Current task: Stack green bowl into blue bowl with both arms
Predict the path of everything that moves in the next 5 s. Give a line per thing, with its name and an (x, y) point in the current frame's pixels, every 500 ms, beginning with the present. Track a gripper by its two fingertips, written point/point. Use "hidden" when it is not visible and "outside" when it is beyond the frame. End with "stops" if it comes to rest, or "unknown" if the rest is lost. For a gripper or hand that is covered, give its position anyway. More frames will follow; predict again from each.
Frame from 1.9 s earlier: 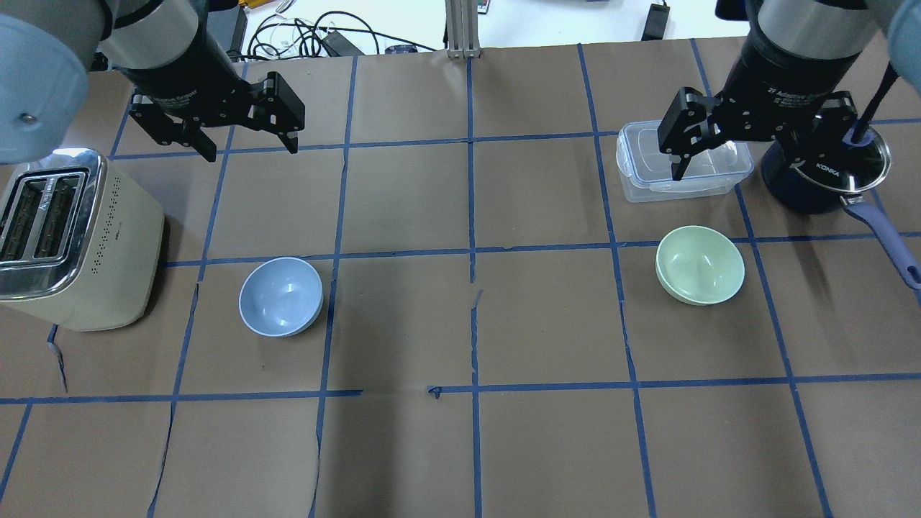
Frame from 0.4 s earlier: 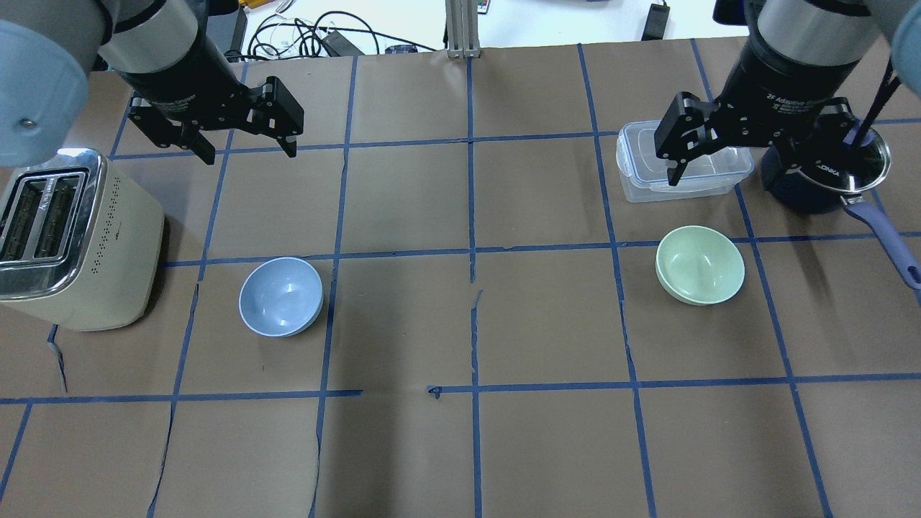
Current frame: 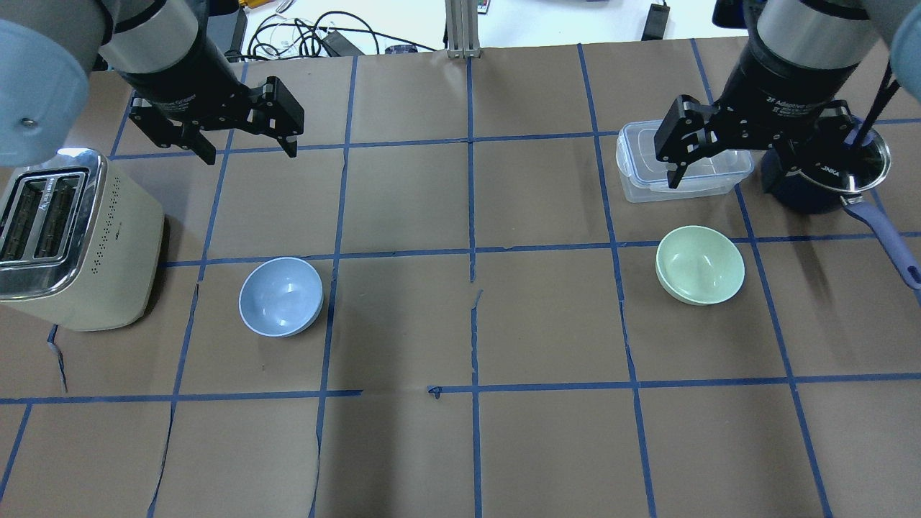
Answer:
blue bowl: (281, 296) (281, 296) (281, 296) (281, 296) (281, 296) (282, 296) (297, 294) (334, 271) (443, 243) (478, 226) (475, 229)
green bowl: (699, 265) (699, 265) (699, 265) (699, 265) (699, 265) (699, 265) (699, 265) (699, 265) (699, 265) (698, 260) (703, 239)
robot's left gripper: (211, 161)/(288, 154) (209, 160)/(286, 153) (192, 179)/(267, 171) (170, 253)/(235, 243) (202, 290)/(256, 285) (228, 302)/(272, 300) (262, 306)/(269, 305) (295, 284)/(297, 283) (408, 260)/(410, 259) (441, 242)/(444, 241) (443, 242)/(445, 241)
robot's right gripper: (673, 183)/(759, 187) (673, 184)/(759, 189) (676, 193)/(761, 197) (713, 186)/(796, 195) (754, 186)/(826, 194) (734, 213)/(795, 214) (722, 239)/(777, 242) (709, 253)/(761, 258) (704, 266)/(748, 270) (722, 270)/(728, 270) (730, 252)/(734, 252)

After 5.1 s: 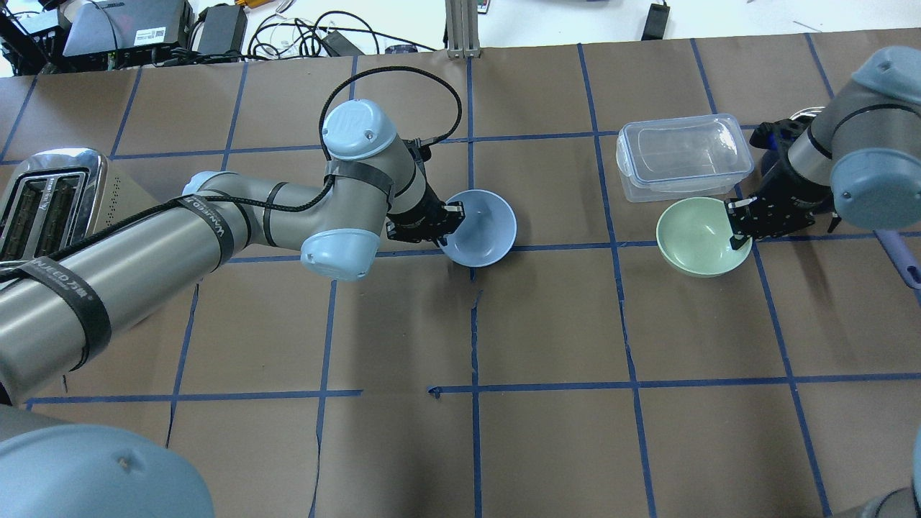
green bowl: (704, 236) (705, 206) (662, 182) (578, 186) (503, 195) (485, 208) (480, 217) (476, 224) stops
robot's left gripper: (443, 242)/(445, 242) (428, 233)/(450, 227) (338, 209)/(384, 206) (235, 179)/(297, 179) (203, 147)/(280, 143) (208, 148)/(284, 144) stops
robot's right gripper: (733, 248)/(736, 248) (737, 216)/(740, 216) (692, 196)/(695, 197) (598, 196)/(601, 197) (536, 213)/(540, 214) (511, 226)/(514, 227) (505, 230)/(508, 231) (495, 220)/(528, 228) (519, 172)/(573, 181) (597, 127)/(662, 135) (650, 125)/(726, 128)

